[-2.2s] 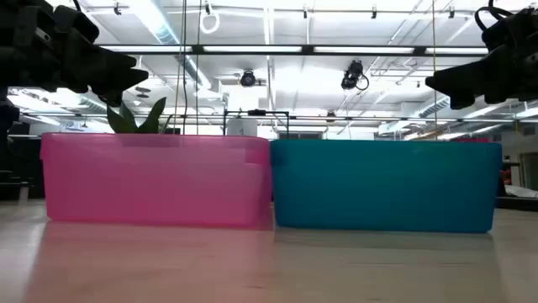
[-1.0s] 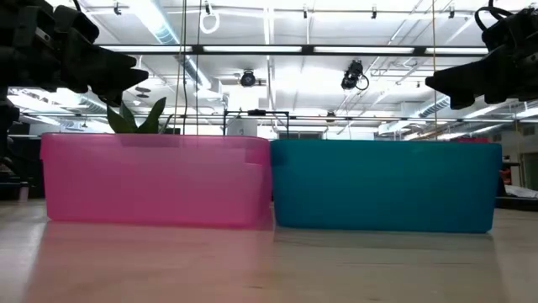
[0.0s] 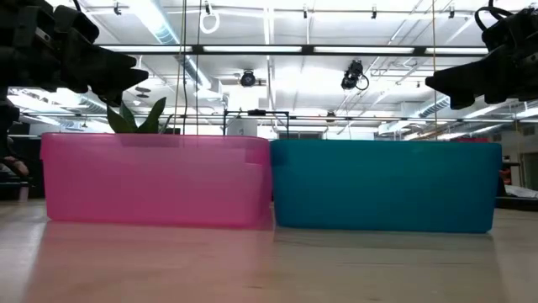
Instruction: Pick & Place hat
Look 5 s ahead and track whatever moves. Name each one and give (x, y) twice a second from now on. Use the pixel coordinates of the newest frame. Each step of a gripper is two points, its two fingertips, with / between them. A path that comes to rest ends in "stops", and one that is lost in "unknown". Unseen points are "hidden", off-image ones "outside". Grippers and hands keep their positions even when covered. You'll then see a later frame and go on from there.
robot's right gripper: (432, 78)/(424, 82) (432, 78)/(424, 82) (432, 78)/(424, 82) (432, 78)/(424, 82) (432, 78)/(424, 82) (432, 78)/(424, 82) (432, 78)/(424, 82) (432, 78)/(424, 82) (432, 78)/(424, 82) (431, 77)/(424, 79) (421, 84)/(418, 83)

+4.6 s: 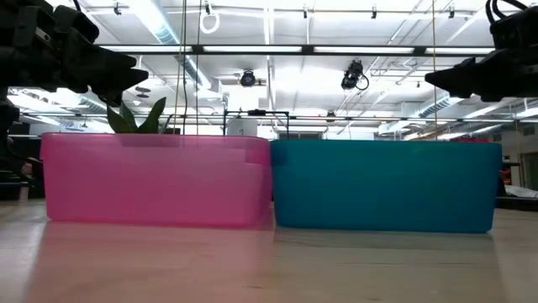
robot's right gripper: (430, 78)/(424, 79) (421, 84)/(418, 83) (434, 21)/(431, 25) outside/(442, 6) outside outside outside outside outside outside outside

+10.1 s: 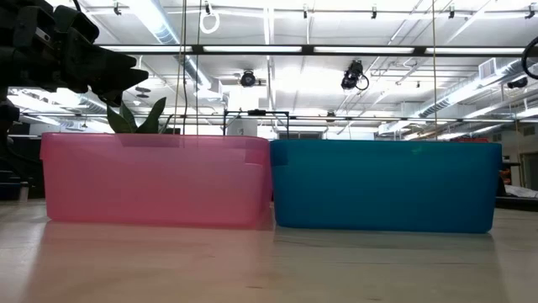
dark fabric hat: hidden hidden (469, 52) (402, 58) (359, 63) (355, 65) (367, 145) (373, 178) stops
robot's right gripper: outside outside (464, 53)/(464, 53) (366, 63)/(366, 64) (351, 66)/(351, 66) (348, 70)/(348, 70) (342, 66)/(342, 67) (339, 65)/(341, 67) (335, 62)/(336, 64) (320, 58)/(320, 58) (313, 69)/(318, 67)

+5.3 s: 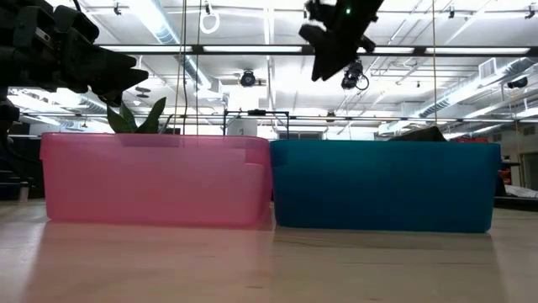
robot's right gripper: (316, 79)/(325, 79) (315, 87)/(326, 90) (313, 82)/(323, 85) (347, 77)/(358, 80) (385, 93)/(398, 93) (394, 124)/(407, 124) (407, 151)/(420, 152) (404, 163)/(417, 165) (406, 183)/(419, 183) (403, 185)/(415, 185) (399, 184)/(410, 184)

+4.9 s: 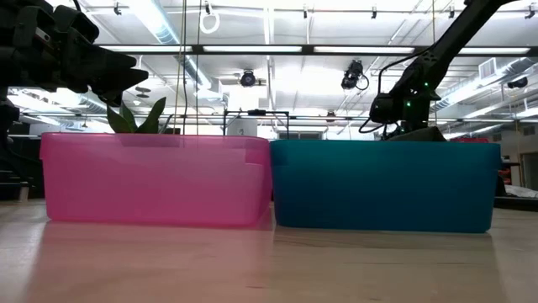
dark fabric hat: hidden hidden hidden hidden (367, 103) (369, 108) (371, 114) (372, 120) (364, 150) (360, 173) (360, 174)
teal plastic bin: (384, 186) (384, 186) (384, 186) (384, 186) (384, 186) (384, 186) (384, 186) (384, 186) (381, 186) (370, 185) (368, 185)
robot's right gripper: (400, 185)/(411, 185) (399, 184)/(409, 184) (402, 183)/(402, 183) (394, 145)/(394, 145) (369, 97)/(369, 97) (371, 79)/(371, 79) (366, 69)/(366, 69) (341, 114)/(341, 114) (336, 156)/(336, 156) (338, 179)/(337, 179) (331, 172)/(330, 174)

